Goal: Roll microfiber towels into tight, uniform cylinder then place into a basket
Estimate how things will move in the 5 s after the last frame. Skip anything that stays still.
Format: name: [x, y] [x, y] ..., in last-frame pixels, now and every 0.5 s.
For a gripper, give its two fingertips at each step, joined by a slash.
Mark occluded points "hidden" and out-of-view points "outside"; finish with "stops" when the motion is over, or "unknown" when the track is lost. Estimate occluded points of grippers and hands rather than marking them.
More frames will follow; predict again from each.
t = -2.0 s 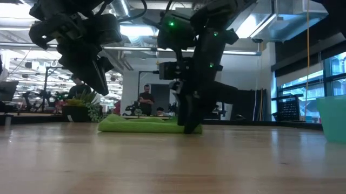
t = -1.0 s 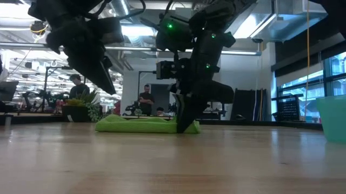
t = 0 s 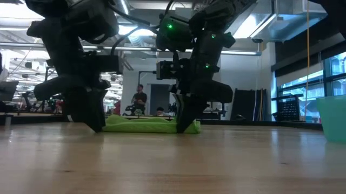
green microfiber towel: [148, 125] [150, 124] [152, 123] [153, 123] [152, 124] [151, 124] [155, 121] [158, 119] [160, 119] stops
robot's left gripper: [104, 129]/[100, 132] [102, 129]/[102, 129] [114, 111]/[114, 111] [110, 102]/[110, 102] [121, 103]/[121, 103] [124, 124]/[124, 124] [123, 128]/[123, 128] [125, 128]/[125, 128] stops
robot's right gripper: [183, 139]/[183, 139] [182, 139]/[182, 139] [181, 139]/[181, 139] [181, 139]/[181, 139] [177, 138]/[177, 138] [177, 138]/[177, 138] [174, 118]/[174, 118] [180, 106]/[180, 106] [184, 96]/[184, 97] [190, 107]/[190, 107] [184, 105]/[184, 106]

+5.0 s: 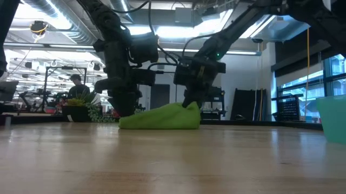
green microfiber towel: [161, 118] [161, 122] [158, 121] [158, 122] [157, 121] [157, 121] stops
robot's left gripper: [127, 128]/[127, 128] [128, 124]/[128, 124] [125, 114]/[125, 114] [124, 124]/[124, 124] [123, 124]/[123, 124] [123, 124]/[123, 124] [124, 124]/[124, 124] [124, 123]/[124, 123] [124, 103]/[124, 104] [136, 118]/[137, 119] [132, 127]/[132, 128]
robot's right gripper: [184, 105]/[184, 106] [186, 125]/[186, 125] [186, 126]/[186, 126] [187, 125]/[187, 127] [188, 114]/[188, 119] [192, 100]/[189, 105] [181, 122]/[177, 124] [182, 125]/[178, 127] [182, 125]/[178, 128] [183, 125]/[179, 128] [194, 117]/[188, 120]

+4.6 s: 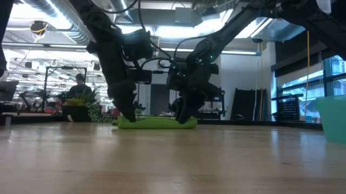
green microfiber towel: [155, 122] [154, 122] [153, 122] [152, 122] [153, 122] [155, 118] [154, 115] [156, 116] [159, 117] [161, 118] [161, 118]
robot's left gripper: [134, 123]/[134, 123] [131, 127]/[131, 128] [131, 128]/[131, 128] [131, 126]/[131, 127] [128, 110]/[128, 110] [131, 91]/[132, 91] [132, 90]/[132, 89] [129, 87]/[128, 86] [129, 113]/[128, 113] [139, 109]/[139, 110] [138, 106]/[138, 107]
robot's right gripper: [182, 123]/[178, 126] [194, 118]/[187, 121] [197, 133]/[190, 134] [186, 136]/[185, 136] [187, 125]/[187, 125] [188, 109]/[188, 110] [187, 107]/[187, 108] stops

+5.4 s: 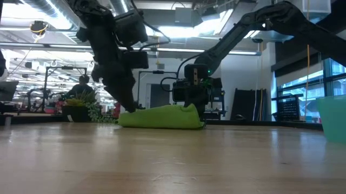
green microfiber towel: [162, 118] [164, 118] [168, 119] [169, 120] [169, 120] [169, 120] [169, 120] [169, 120] [170, 119] [168, 117] [158, 116]
robot's left gripper: [134, 111]/[133, 112] [131, 121]/[131, 122] [141, 110]/[141, 111] [146, 105]/[146, 106] [147, 102]/[147, 102] [146, 106]/[145, 106] [143, 116]/[142, 117] [140, 126]/[140, 126] [147, 108]/[147, 108] [146, 104]/[146, 104] [127, 108]/[127, 108]
robot's right gripper: [185, 108]/[185, 108] [186, 110]/[186, 111] [186, 112]/[186, 112] [186, 112]/[186, 112] [186, 112]/[186, 112] [186, 112]/[186, 113] [186, 112]/[186, 113] [186, 112]/[186, 113] [187, 115]/[187, 116] [185, 118]/[185, 119] [182, 103]/[182, 104]

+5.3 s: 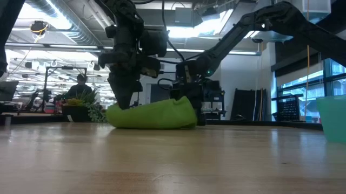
green microfiber towel: [153, 115] [144, 119] [142, 117] [142, 116] [144, 119] [146, 119] [148, 119] [146, 119] stops
robot's left gripper: [125, 111]/[125, 111] [124, 111]/[124, 111] [126, 107]/[126, 107] [130, 108]/[130, 108] [126, 124]/[126, 124] stops
robot's right gripper: [179, 100]/[179, 101] [169, 114]/[169, 115] [169, 121]/[169, 121] [169, 122]/[169, 122] [168, 121]/[169, 122] [169, 113]/[172, 119] [183, 95]/[186, 100] [172, 93]/[171, 95] [185, 87]/[183, 90] [196, 73]/[193, 77] [189, 87]/[187, 89]

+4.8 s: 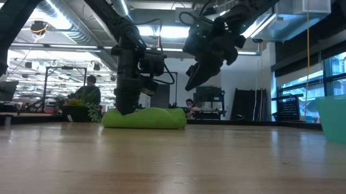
robot's left gripper: [127, 124]/[127, 124] [127, 124]/[127, 124] [128, 124]/[128, 124] [128, 124]/[128, 124] [129, 124]/[129, 124] [129, 124]/[129, 124] [131, 124]/[131, 124] [131, 124]/[131, 124] [131, 124]/[131, 124] [132, 124]/[132, 124] [140, 123]/[140, 123]
robot's right gripper: [190, 85]/[186, 88] [189, 86]/[186, 89] [187, 85]/[184, 87] [180, 83]/[178, 86] [174, 95]/[169, 101] [163, 102]/[159, 106] [161, 122]/[157, 124] [158, 130]/[155, 128] [158, 133]/[157, 131] stops

